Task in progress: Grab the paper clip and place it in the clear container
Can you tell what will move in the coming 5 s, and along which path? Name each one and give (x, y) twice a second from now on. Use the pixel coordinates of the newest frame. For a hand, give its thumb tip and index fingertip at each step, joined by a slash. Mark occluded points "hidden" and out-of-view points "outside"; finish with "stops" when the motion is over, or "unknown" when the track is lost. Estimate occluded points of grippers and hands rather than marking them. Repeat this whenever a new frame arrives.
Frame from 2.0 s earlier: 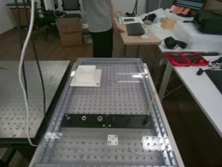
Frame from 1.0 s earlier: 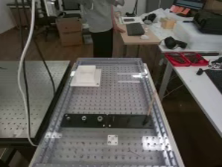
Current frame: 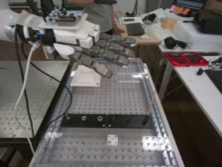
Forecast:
five-fingered robot hand: (103, 49)/(135, 42) (104, 85)/(135, 80) (98, 109)/(127, 107) (101, 121)/(125, 119) (104, 132)/(122, 131) (108, 144)/(120, 143) (108, 142)/(119, 142) (109, 141)/(117, 141) (110, 141)/(117, 141) (110, 140)/(116, 140) (111, 140)/(115, 140)

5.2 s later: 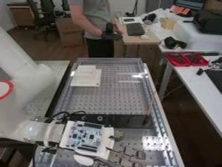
robot's hand: (111, 145) (112, 145) (111, 145) (111, 145) (112, 144) (111, 144) (111, 143) (111, 144) (112, 146) (113, 146) (116, 145)

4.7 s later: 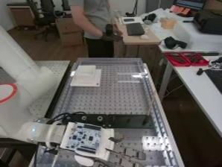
five-fingered robot hand: (111, 141)/(114, 141) (112, 136)/(116, 136) (112, 112)/(115, 112) (114, 67)/(117, 65) (116, 45)/(119, 44) (122, 45)/(125, 44) (129, 58)/(132, 58) (131, 65)/(136, 64) (129, 67)/(138, 66) (128, 69)/(140, 68) (124, 55)/(141, 51)

